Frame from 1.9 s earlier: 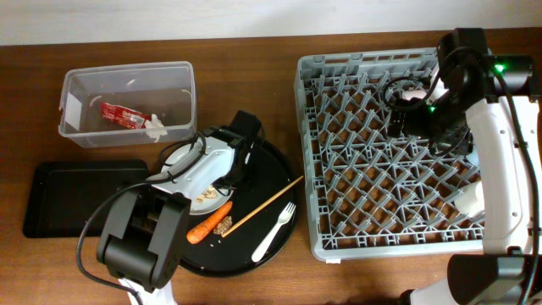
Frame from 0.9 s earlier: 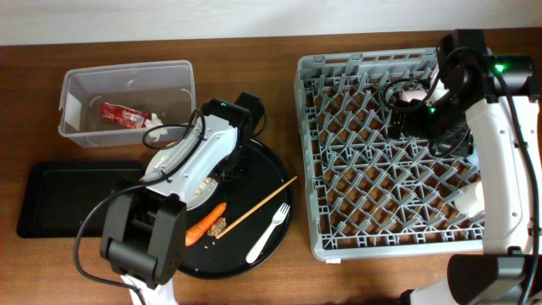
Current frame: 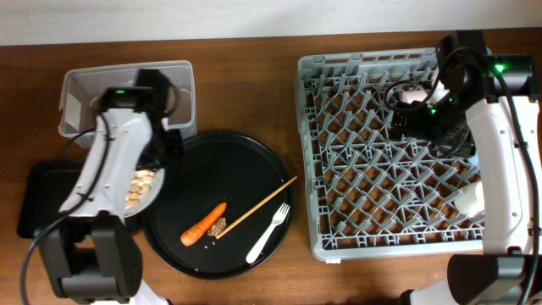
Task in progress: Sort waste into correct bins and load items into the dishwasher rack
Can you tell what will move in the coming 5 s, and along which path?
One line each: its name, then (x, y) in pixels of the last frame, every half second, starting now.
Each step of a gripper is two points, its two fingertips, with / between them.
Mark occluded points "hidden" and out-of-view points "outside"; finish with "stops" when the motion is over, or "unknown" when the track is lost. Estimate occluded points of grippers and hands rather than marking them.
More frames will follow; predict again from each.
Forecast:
grey plate: (125, 181) (111, 174) (99, 168) (95, 160) (92, 156) (91, 159) (127, 164) (171, 169) (216, 174) (224, 174) (224, 174)
rice and peanut shell scraps: (128, 186) (110, 188) (96, 190) (98, 193) stops
robot's left gripper: (164, 166)/(164, 166) (130, 159)/(130, 159) (106, 150)/(106, 150) (93, 147)/(93, 147) (88, 143)/(88, 143) (86, 146)/(86, 146) (167, 149)/(167, 149) (237, 168)/(237, 168) (229, 175)/(246, 179) (103, 164)/(135, 150) (96, 169)/(128, 152)
robot's right gripper: (393, 138)/(440, 150) (393, 139)/(440, 151) (393, 139)/(440, 151) (393, 139)/(440, 151) (393, 139)/(440, 151) (393, 139)/(440, 151) (393, 139)/(440, 151) (393, 139)/(440, 151) (391, 140)/(438, 150) (282, 132)/(322, 116) (243, 171)/(273, 158)

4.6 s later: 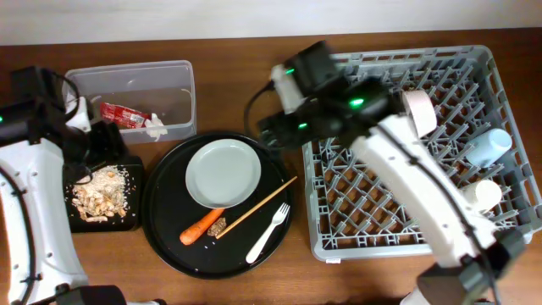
grey plate: (224, 174) (224, 174) (221, 181) (219, 188) (241, 161) (308, 129) (375, 97) (361, 104) (365, 108) (369, 108) (370, 107)
wooden chopstick: (257, 208) (257, 208) (258, 212) (260, 217) stops
robot's left gripper: (97, 168)/(128, 152) (96, 169)/(128, 152) (96, 169)/(128, 152) (96, 169)/(128, 152) (96, 170)/(128, 153) (96, 170)/(128, 153) (96, 170)/(128, 153) (96, 170)/(128, 153) (134, 178)/(173, 162) (193, 229)/(228, 198) (192, 244)/(208, 207)
robot's right gripper: (260, 140)/(299, 121) (246, 173)/(272, 162) (255, 178)/(262, 175) (254, 181)/(254, 181) (280, 124)/(281, 124) (418, 58)/(419, 58) (385, 94)/(386, 94) (313, 115)/(353, 104) (328, 124)/(376, 120) (399, 120)/(449, 129) (402, 120)/(451, 131)

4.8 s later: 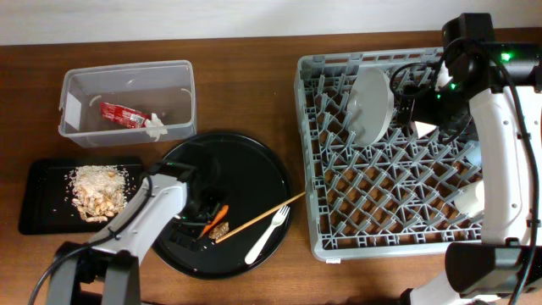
orange carrot: (204, 225) (203, 216) (193, 195) (186, 174) (186, 176) (191, 172) (175, 166) (136, 169) (80, 196) (63, 215) (61, 224)
brown food lump: (218, 230) (216, 230) (213, 227) (212, 227) (212, 227) (211, 227) stops
wooden chopstick: (260, 218) (258, 226) (256, 234) (255, 235) (255, 235) (254, 234) (251, 236) stops
white plastic fork: (267, 234) (261, 245) (252, 256) (249, 256) (249, 256) (248, 256) (244, 258) stops
round black tray: (218, 205) (222, 205) (229, 205) stops
robot's left gripper: (198, 248)/(218, 212) (189, 230)/(198, 205) (192, 197)/(197, 190) (122, 176)/(125, 170) (129, 180)/(141, 161) (184, 178)/(200, 162) (191, 178)/(194, 175) (115, 167)/(120, 162) (71, 199)/(74, 192) (57, 223)/(66, 203) (61, 209)/(69, 189)

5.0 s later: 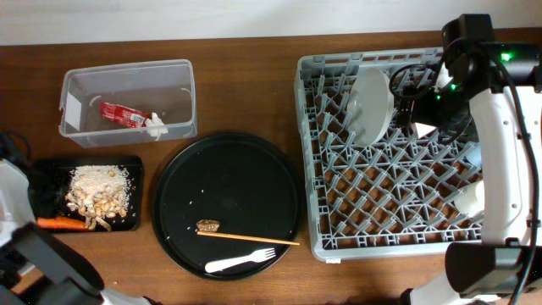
brown food lump: (207, 225) (207, 225) (207, 225) hidden (209, 202) (209, 202) (201, 197) (164, 170) hidden (69, 200) hidden
wooden chopstick: (248, 238) (248, 238) (248, 238) (236, 257) (224, 240) (221, 242) stops
robot's left gripper: (60, 212)/(68, 192) (148, 187)/(167, 174) (198, 232)/(221, 217) (212, 225)/(213, 224) (192, 205)/(204, 196) (192, 206)/(210, 192) (209, 204)/(212, 203) (144, 169)/(145, 168) (65, 196)/(68, 191) (65, 213)/(77, 192) (127, 185)/(147, 170)
robot's right gripper: (401, 122)/(450, 133) (401, 122)/(450, 133) (402, 123)/(451, 134) (402, 123)/(451, 134) (402, 124)/(451, 134) (402, 124)/(451, 134) (402, 124)/(451, 134) (402, 124)/(451, 135) (402, 125)/(451, 136) (402, 126)/(451, 137) (388, 129)/(435, 135)

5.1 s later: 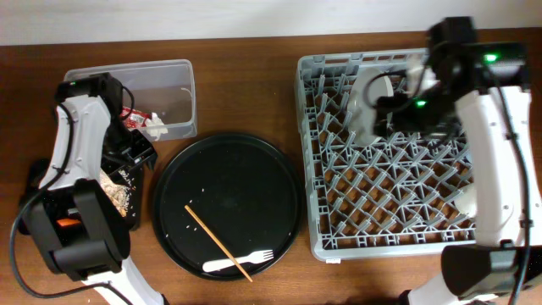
wooden chopstick: (218, 243) (218, 243) (218, 243) (229, 239) (309, 173) (325, 171) (323, 179) stops
robot's left gripper: (130, 186)/(151, 172) (117, 189)/(142, 174) (78, 210)/(101, 186) stops
robot's right gripper: (368, 133)/(413, 133) (239, 201)/(270, 172) (205, 254)/(232, 224) (227, 244)/(227, 244) (317, 139)/(317, 139) (323, 174)/(329, 174) (299, 165)/(327, 155) (244, 266)/(255, 232) (237, 274)/(244, 239) (240, 264)/(243, 245) (248, 243)/(248, 242)

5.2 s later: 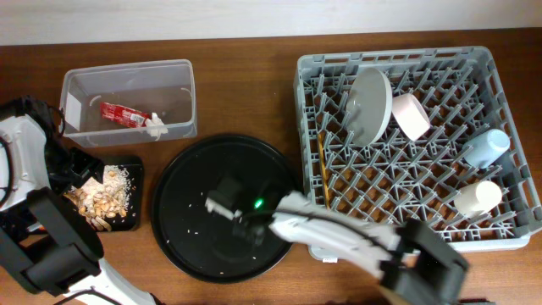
robot's left gripper: (79, 209)/(102, 185) (79, 209)/(102, 185) (79, 209)/(102, 185) (139, 175)/(168, 162) (168, 167)/(200, 166) (114, 212)/(167, 201) (113, 245)/(165, 234) (113, 245)/(165, 234) (113, 245)/(165, 234) (113, 245)/(165, 234) (112, 232)/(163, 219)
robot's right gripper: (253, 213)/(253, 213) (324, 171)/(324, 171) (311, 180)/(331, 179) (326, 142)/(363, 140) (374, 145)/(412, 146) (387, 191)/(434, 189) (387, 194)/(434, 192) (380, 188)/(427, 182) (372, 187)/(416, 182) stops

